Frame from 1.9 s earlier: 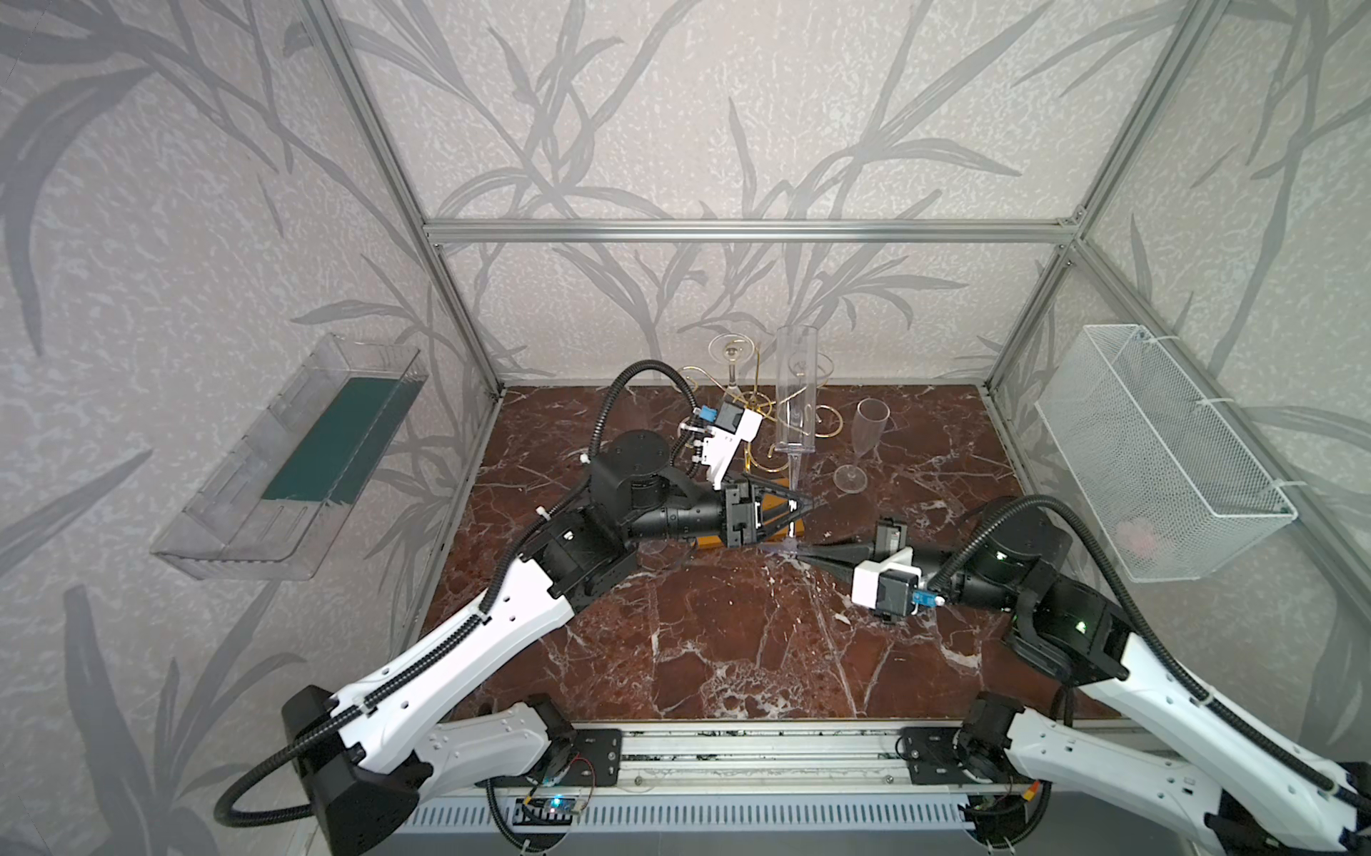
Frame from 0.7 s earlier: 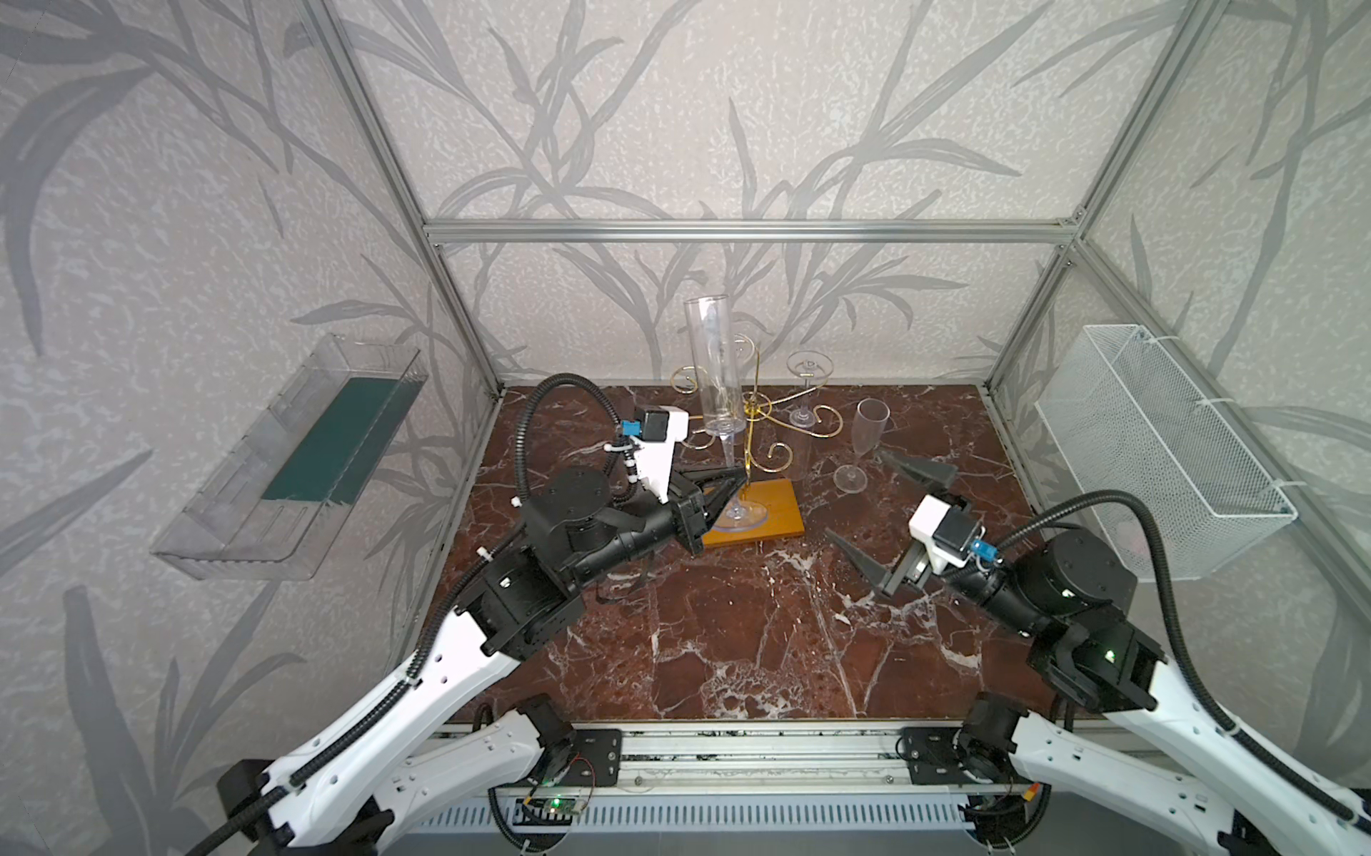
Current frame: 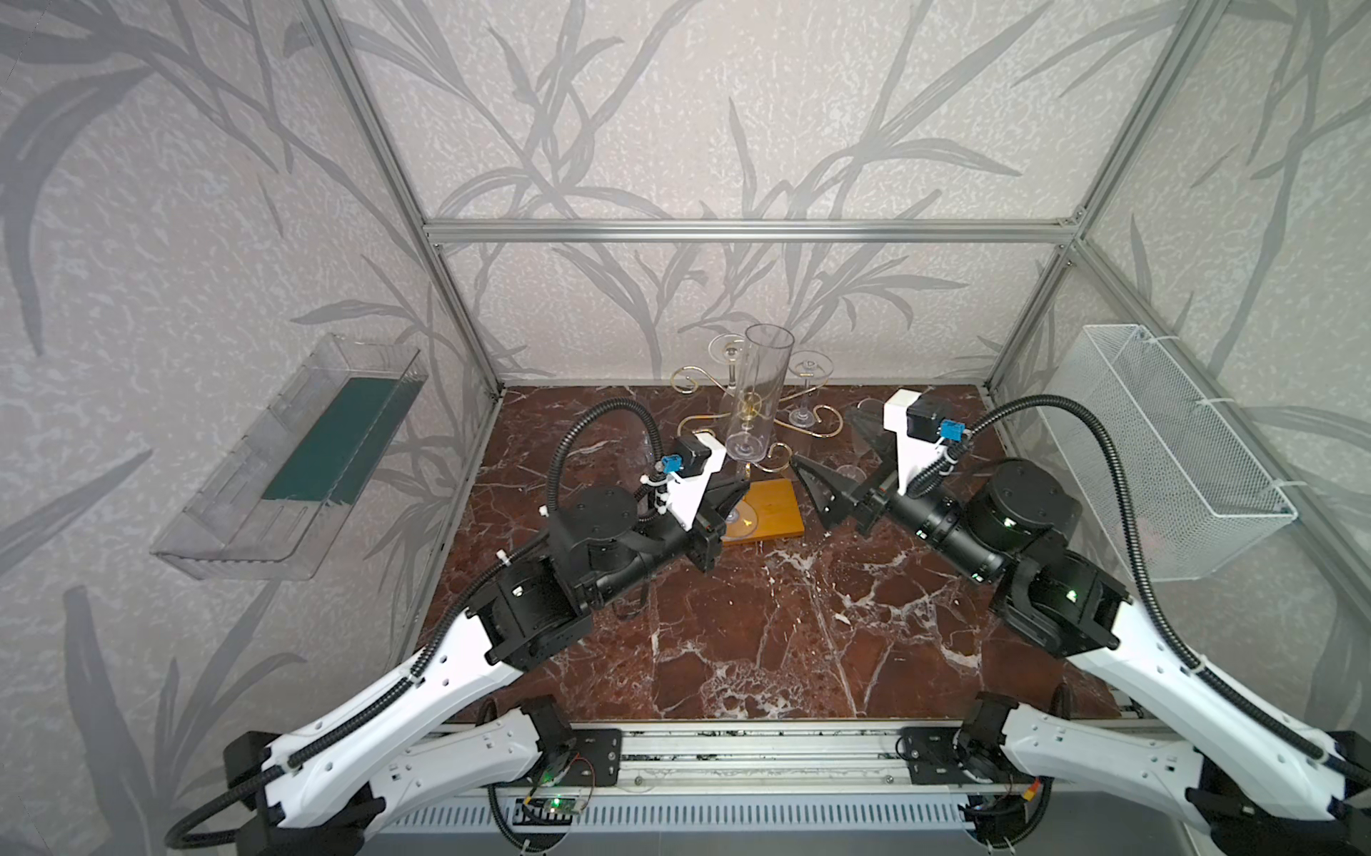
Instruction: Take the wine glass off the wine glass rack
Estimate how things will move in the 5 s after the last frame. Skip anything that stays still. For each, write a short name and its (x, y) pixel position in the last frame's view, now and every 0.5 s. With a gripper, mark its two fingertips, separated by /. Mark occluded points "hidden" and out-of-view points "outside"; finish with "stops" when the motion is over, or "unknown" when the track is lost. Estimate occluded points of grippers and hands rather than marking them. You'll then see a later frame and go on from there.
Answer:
clear champagne flute: (756, 417) (780, 426) (790, 433) (800, 440) (809, 454) (833, 476) (869, 490) stops
robot's left gripper: (744, 479)/(745, 481) (756, 483)/(757, 484) (769, 494)/(770, 496) (772, 498)/(773, 499) (760, 487)/(782, 511) (699, 488)/(742, 525) (665, 477)/(713, 509) (665, 464)/(717, 491) (660, 459)/(713, 484) (654, 458)/(707, 484) (631, 460)/(687, 487)
robot's right gripper: (795, 459)/(842, 413) (781, 467)/(814, 413) (775, 422)/(807, 378) (775, 411)/(793, 385) (781, 421)/(796, 396) (819, 453)/(840, 432) (857, 467)/(881, 455) (848, 451)/(870, 442) (846, 447)/(867, 438) (841, 453)/(879, 438) (862, 444)/(917, 426)

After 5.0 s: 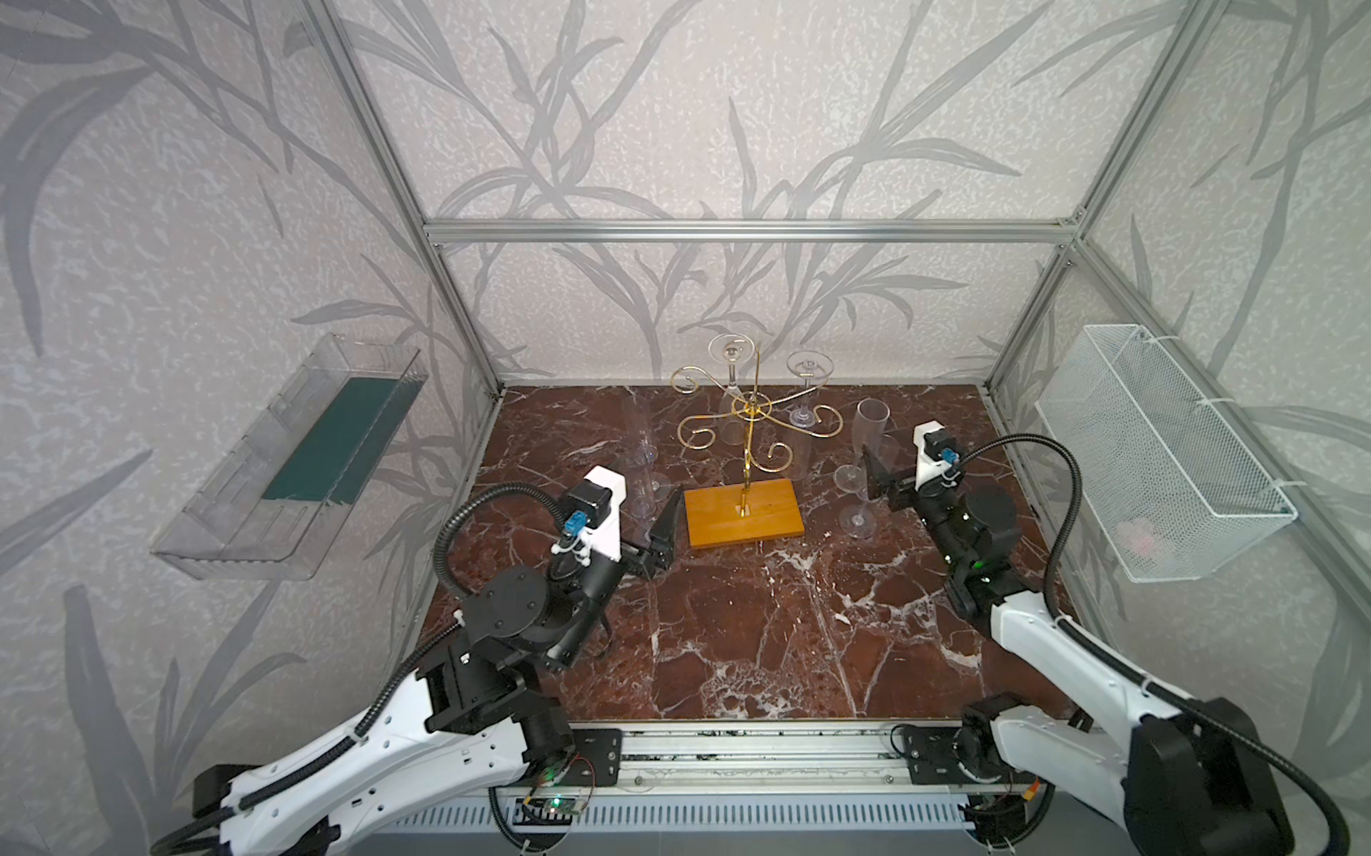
robot's left gripper: (629, 461)/(686, 487) (615, 463)/(678, 493) (595, 373)/(664, 401) (637, 406)/(695, 431) (623, 440)/(679, 460) (618, 451)/(671, 467) (613, 458)/(666, 472) (605, 462)/(657, 474) (596, 463)/(649, 475) stops
robot's right gripper: (866, 444)/(921, 427) (900, 467)/(958, 455) (909, 472)/(961, 462) (860, 393)/(891, 390) (830, 345)/(841, 357) (810, 338)/(814, 349) stops

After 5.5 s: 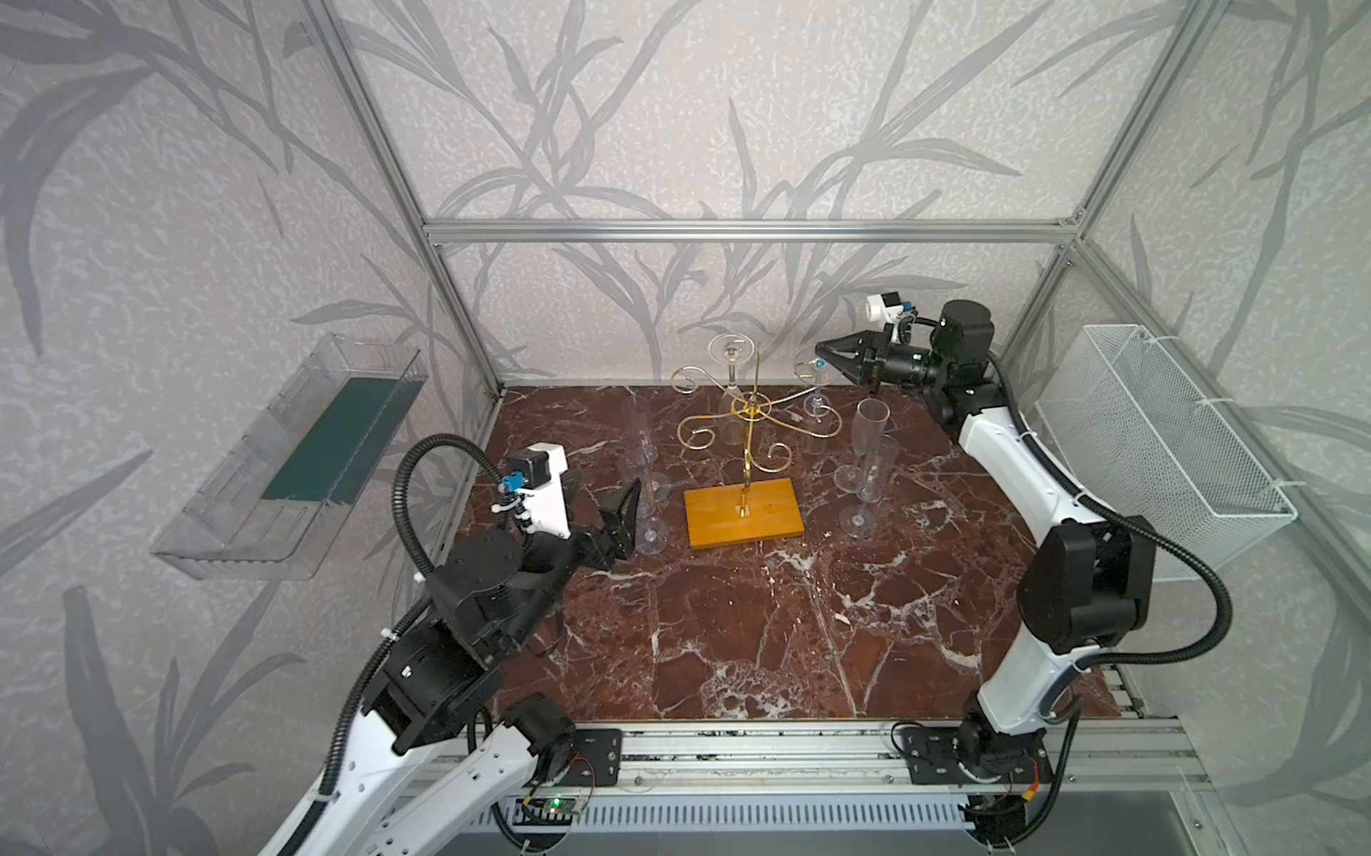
clear champagne flute: (816, 387) (809, 382) (784, 362) (822, 332) (860, 301) (892, 357) (833, 433) (803, 445) (796, 445) (782, 444) (752, 446)
robot's left gripper: (587, 471)/(640, 481) (587, 473)/(639, 482) (577, 483)/(628, 491) (574, 486)/(624, 492) (612, 472)/(657, 480) (662, 454)/(699, 467) (742, 482)/(765, 496) (771, 512)/(785, 527) (793, 527)/(799, 535) (800, 520)/(801, 521) (754, 505)/(755, 507)
robot's right gripper: (817, 347)/(817, 349) (799, 354)/(799, 355) (777, 316)/(777, 317) (795, 272)/(795, 272) (836, 268)/(838, 267) (842, 437)/(843, 435) (798, 561)/(799, 558) (768, 571)/(768, 568) (762, 581)/(762, 578) (758, 610)/(763, 551) (796, 573)/(836, 491)

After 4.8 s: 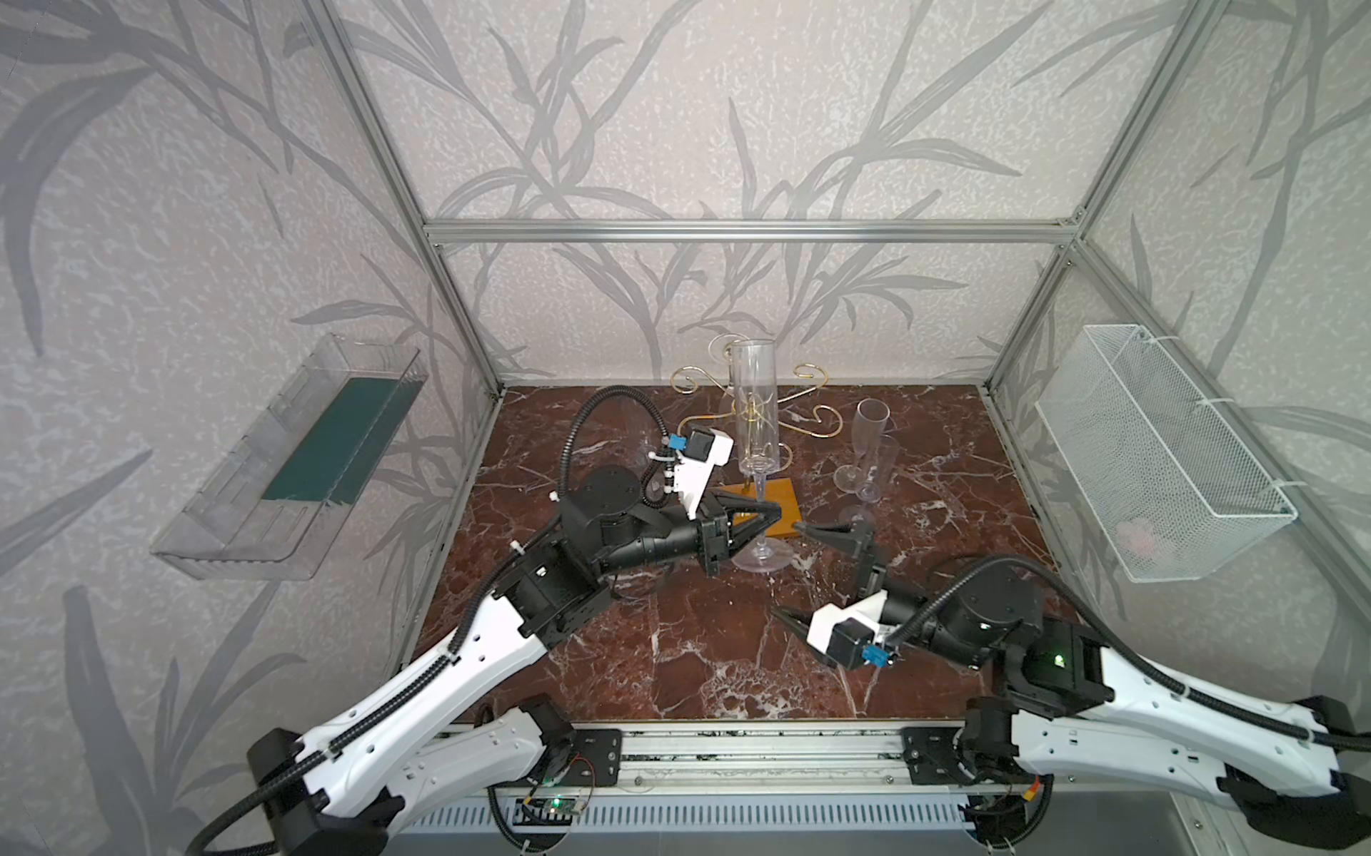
clear champagne flute: (756, 439) (745, 458) (767, 475) (790, 482) (810, 496) (838, 524) (864, 534) (878, 538) stops
robot's left gripper: (777, 510)/(778, 512) (749, 511)/(750, 514) (750, 527)/(751, 529) (764, 538)/(765, 540) (764, 538)/(768, 545) (724, 505)/(759, 551) (706, 503)/(744, 544) (705, 501)/(743, 542) (700, 496)/(741, 537) (691, 461)/(739, 510) (663, 333)/(713, 374)
robot's right gripper: (772, 607)/(793, 530) (786, 503)/(845, 436) (766, 480)/(808, 426) (753, 461)/(780, 431) (769, 468)/(786, 447) (822, 484)/(845, 465) (847, 516)/(870, 503) (853, 501)/(876, 491) (852, 506)/(884, 494) (858, 511)/(907, 491) (881, 499)/(934, 478)

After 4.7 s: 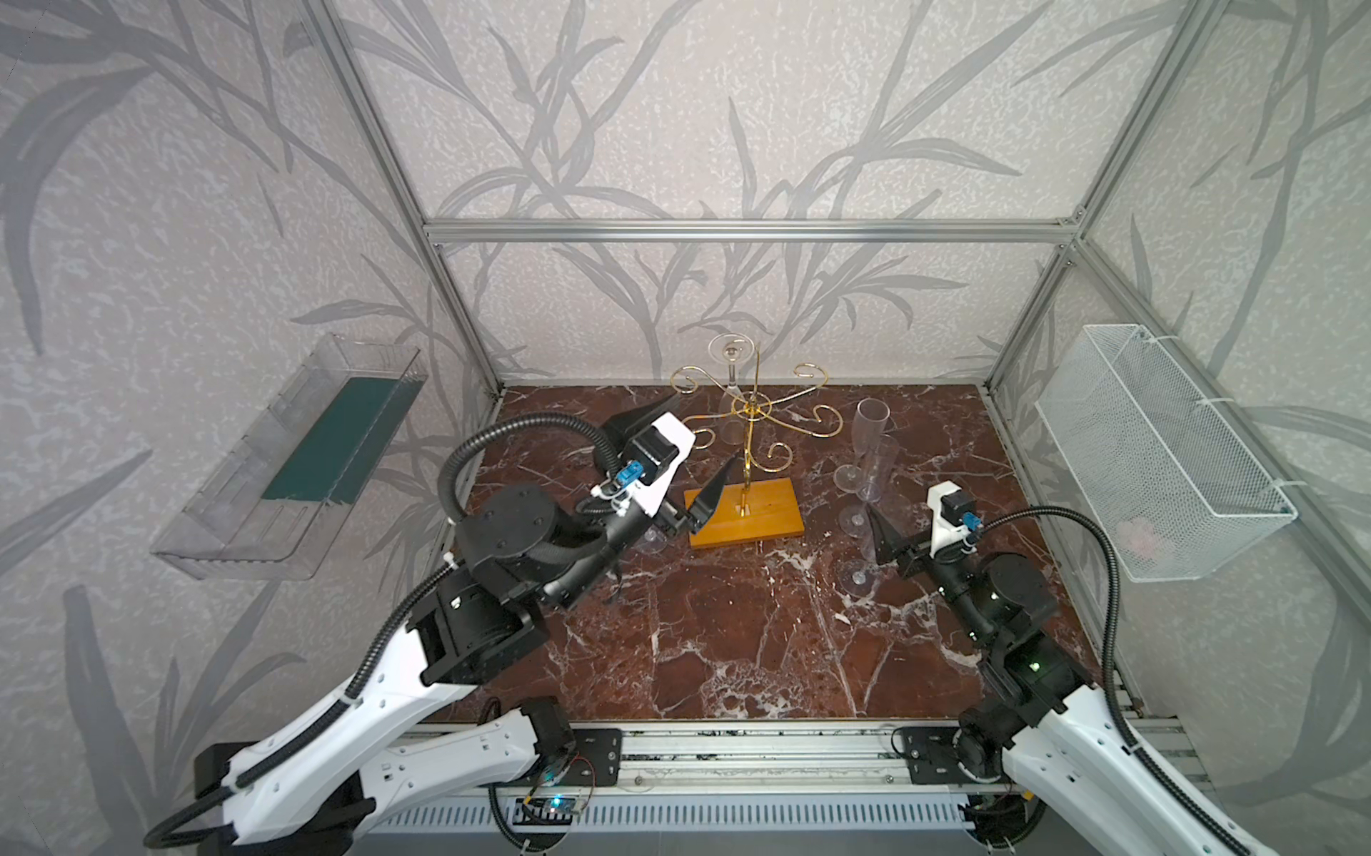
robot's left gripper: (683, 399)/(738, 451) (657, 295)/(706, 327) (671, 297)/(702, 298) (701, 335)/(718, 331) (713, 348)/(728, 344) (716, 342)/(720, 341) (716, 341)/(721, 339) (718, 342)/(724, 341) (722, 336)/(723, 336) (722, 330)/(723, 330) (732, 318)/(733, 317)
robot's right gripper: (870, 505)/(921, 485) (885, 497)/(937, 476) (890, 504)/(941, 484) (893, 513)/(943, 494) (894, 518)/(942, 500) (895, 520)/(943, 502) (899, 520)/(948, 502) (901, 521)/(950, 504) (905, 522)/(953, 505) (909, 524)/(958, 507) (916, 526)/(966, 509)

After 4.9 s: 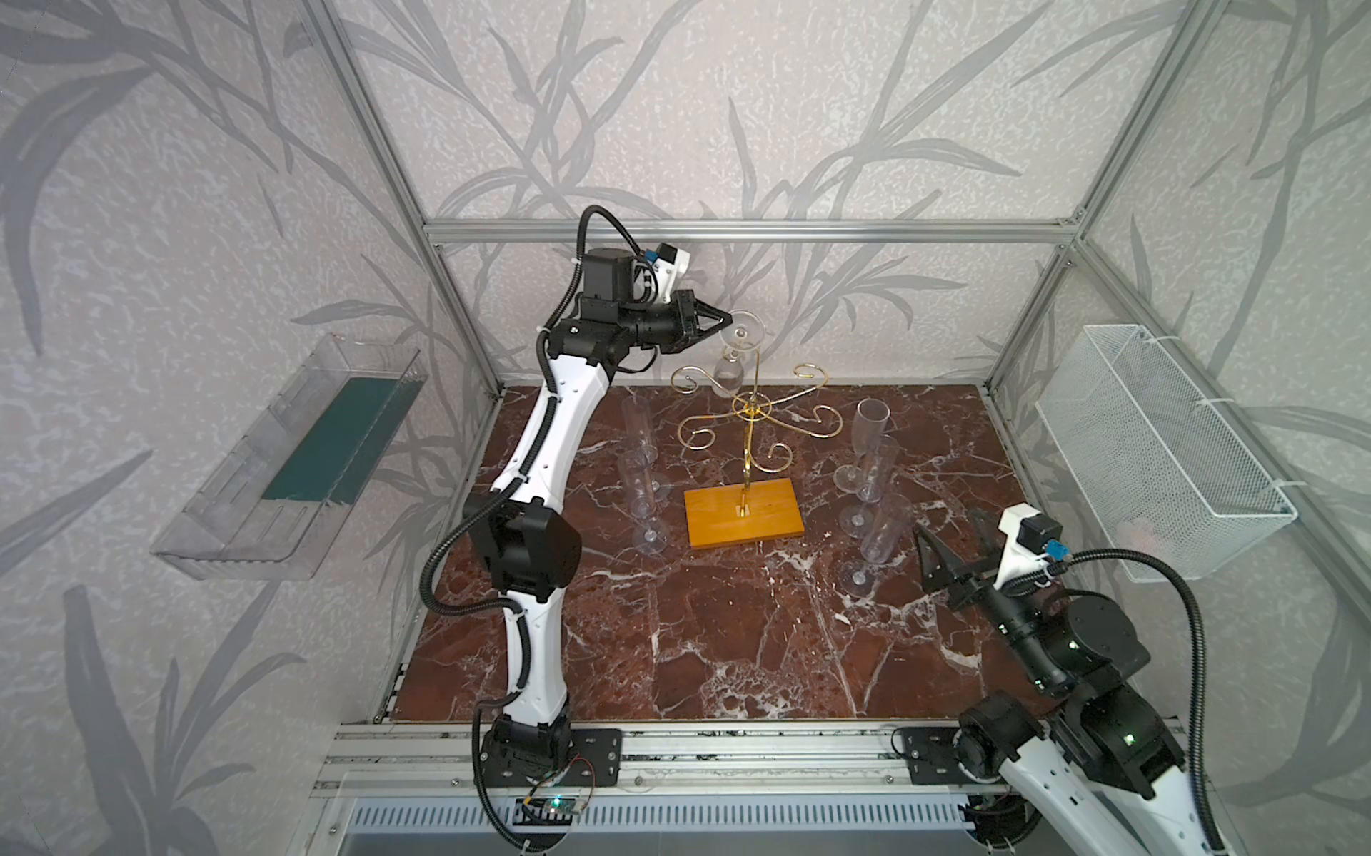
clear tapered wine glass: (733, 362) (736, 368) (724, 378) (704, 379) (693, 365) (701, 357) (713, 350) (765, 337) (799, 349) (811, 356) (814, 357)
robot's left gripper: (730, 319)/(730, 319) (736, 326)/(737, 326) (732, 340)/(732, 339) (718, 344)/(719, 343) (699, 336)/(700, 336) (718, 331)/(719, 332) (764, 407)/(765, 408) (798, 443)/(799, 445) (820, 463)/(820, 464) (827, 472)/(827, 473) (831, 466)/(826, 493)
robot's right gripper: (915, 525)/(964, 509) (918, 528)/(968, 512) (920, 531)/(969, 514) (922, 533)/(971, 516) (923, 532)/(973, 515) (911, 509)/(960, 486) (894, 451)/(936, 424) (865, 428)/(895, 400) (818, 435)/(837, 410) (797, 432)/(801, 424) (796, 431)/(797, 428)

